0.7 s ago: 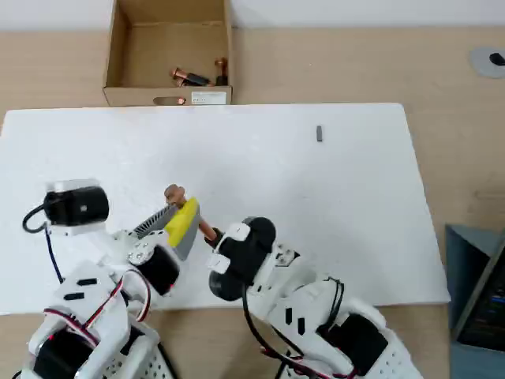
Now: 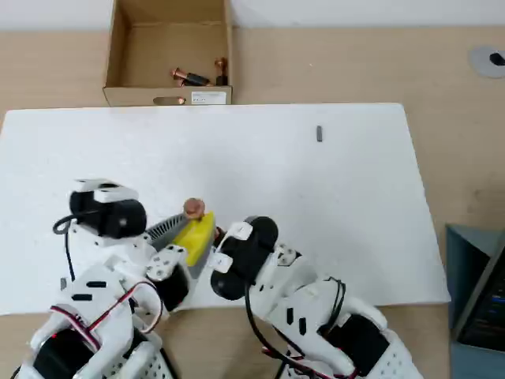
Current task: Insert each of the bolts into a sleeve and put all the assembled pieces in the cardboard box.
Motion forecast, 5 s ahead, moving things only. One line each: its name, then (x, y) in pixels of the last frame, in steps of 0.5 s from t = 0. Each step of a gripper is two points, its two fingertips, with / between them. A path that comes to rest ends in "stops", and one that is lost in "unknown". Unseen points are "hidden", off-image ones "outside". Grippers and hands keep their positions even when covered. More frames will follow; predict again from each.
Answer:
copper bolt: (208, 223) (208, 232) (215, 238) hidden (277, 211) (313, 197) (320, 187) hidden hidden hidden hidden
black sleeve: (223, 241) (222, 243) hidden hidden hidden hidden (322, 196) hidden hidden hidden hidden
left gripper: (189, 214)/(211, 212) (190, 225)/(213, 222) (188, 226)/(218, 228) (155, 211)/(184, 215) (116, 203)/(122, 202) (124, 211)/(129, 210) (125, 215)/(131, 214) stops
right gripper: (219, 249)/(231, 237) (217, 250)/(229, 239) (215, 250)/(228, 238) (231, 241)/(245, 230) (273, 222)/(288, 214) (306, 208)/(323, 203) (306, 167)/(324, 162) (287, 87)/(305, 81) (238, 53)/(253, 47) (212, 52)/(226, 45) (193, 58)/(207, 52)

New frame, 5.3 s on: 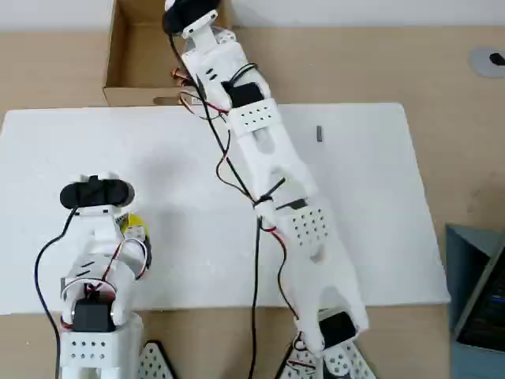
right gripper: (190, 62)/(208, 54) (189, 53)/(211, 43) (193, 41)/(217, 31) (234, 37)/(256, 29) (301, 79)/(322, 73) (325, 143)/(344, 139) (314, 188)/(326, 184) (307, 219)/(315, 216) (304, 225)/(311, 223) stops

